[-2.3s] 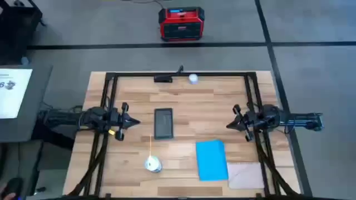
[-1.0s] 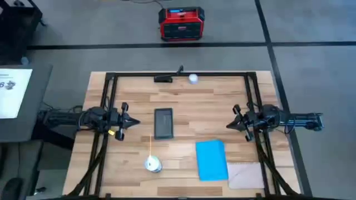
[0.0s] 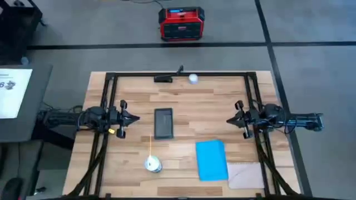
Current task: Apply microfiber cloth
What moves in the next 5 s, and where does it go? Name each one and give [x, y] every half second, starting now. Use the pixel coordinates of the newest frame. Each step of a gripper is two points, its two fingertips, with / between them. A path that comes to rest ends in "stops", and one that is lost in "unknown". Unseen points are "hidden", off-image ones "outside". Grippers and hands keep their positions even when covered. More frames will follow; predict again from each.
right gripper: [226, 121]/[226, 121] [224, 117]/[224, 117] [218, 113]/[218, 113] [191, 112]/[191, 112] [173, 111]/[173, 111] [169, 112]/[169, 112] [167, 113]/[168, 113] [167, 113]/[171, 115] [164, 116]/[173, 119] [161, 118]/[172, 121] [159, 118]/[173, 121]

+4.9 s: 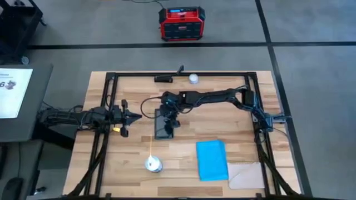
black tablet: [164, 123] [164, 124] [168, 125] [172, 124] [179, 121] [184, 119] stops
left gripper: [142, 117]/[142, 117] [142, 117]/[142, 117] [142, 117]/[142, 117] [142, 117]/[142, 117] [142, 117]/[142, 117] [143, 116]/[143, 116] [146, 116]/[146, 116] [153, 118]/[153, 118] [160, 118]/[160, 118] [162, 116]/[162, 116] [162, 116]/[162, 116]
right gripper: [160, 118]/[173, 120] [159, 121]/[173, 123] [162, 121]/[177, 123] [165, 119]/[181, 121] [175, 116]/[188, 119] [181, 114]/[194, 117] [185, 112]/[196, 115] [196, 110]/[205, 113] [207, 120]/[214, 122] [204, 120]/[207, 121] [202, 120]/[204, 121]

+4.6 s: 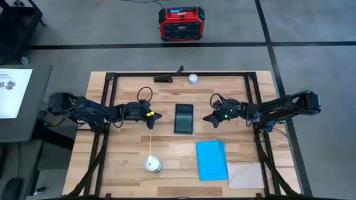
black tablet: [184, 119] [184, 119] [184, 119] [184, 119] [184, 119] [184, 119] [184, 119] [184, 119] [184, 119] [185, 119] [194, 120]
left gripper: [162, 116]/[162, 116] [162, 116]/[162, 116] [162, 117]/[162, 117] [167, 116]/[167, 116] [174, 116]/[174, 116] [174, 117]/[174, 117] [173, 116]/[171, 118] [172, 115]/[170, 118] [174, 115]/[171, 119] [176, 116]/[173, 119] [184, 118]/[182, 121]
right gripper: [202, 119]/[205, 120] [202, 120]/[203, 121] [201, 121]/[201, 122] [195, 123]/[196, 123] stops

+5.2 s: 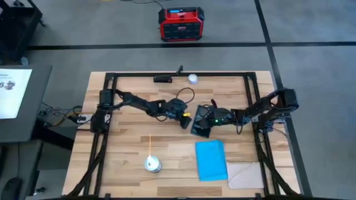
black tablet: [203, 121] [204, 121] [213, 115] [213, 115] [204, 113] [201, 114] stops
left gripper: [192, 119]/[189, 122] [190, 121]/[187, 123] [190, 121]/[187, 123] [190, 117]/[187, 120] [189, 115]/[186, 118] [189, 114]/[186, 118] [189, 114]/[186, 118] [189, 114]/[186, 118] [189, 114]/[187, 117] stops
right gripper: [195, 122]/[196, 123] [199, 124]/[200, 125] [205, 123]/[207, 124] [212, 122]/[215, 124] [210, 117]/[213, 121] [209, 118]/[211, 121] [210, 119]/[212, 122] [209, 119]/[211, 121] [209, 118]/[211, 120] stops

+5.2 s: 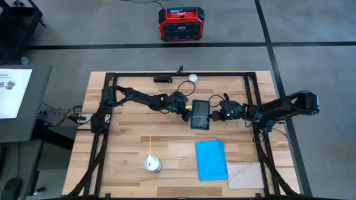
left gripper: [193, 112]/[190, 116] [199, 113]/[194, 117] [194, 112]/[190, 115] [194, 112]/[190, 116] [194, 113]/[190, 116] [194, 113]/[190, 117] [194, 114]/[191, 117] [194, 114]/[191, 117] [195, 116]/[192, 119] [198, 117]/[195, 120] [200, 116]/[198, 118]
right gripper: [208, 116]/[211, 118] [208, 116]/[211, 119] [207, 117]/[210, 119] [208, 116]/[210, 119] [208, 116]/[210, 119] [207, 117]/[209, 120] [206, 119]/[208, 123] [205, 121]/[206, 124] [204, 121]/[206, 124] [203, 120]/[206, 123] [202, 115]/[206, 119]

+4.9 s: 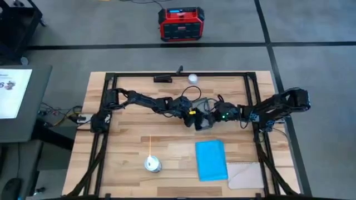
black tablet: [201, 114] [199, 113] [196, 112] [195, 114] [193, 114] [195, 104] [203, 98] [196, 101] [190, 103] stops
left gripper: [201, 116]/[199, 118] [198, 116]/[196, 119] [195, 117]/[194, 119] [194, 115]/[192, 117] [192, 111]/[191, 114] [190, 102]/[185, 106] [178, 97]/[176, 99] [179, 97]/[178, 99] [180, 97]/[179, 99] stops
right gripper: [202, 116]/[206, 119] [202, 113]/[205, 116] [202, 109]/[205, 113] [199, 114]/[201, 116] [195, 116]/[197, 117] [195, 108]/[196, 109] [203, 102]/[203, 104] [196, 105]/[197, 106] [191, 107]/[192, 108] stops

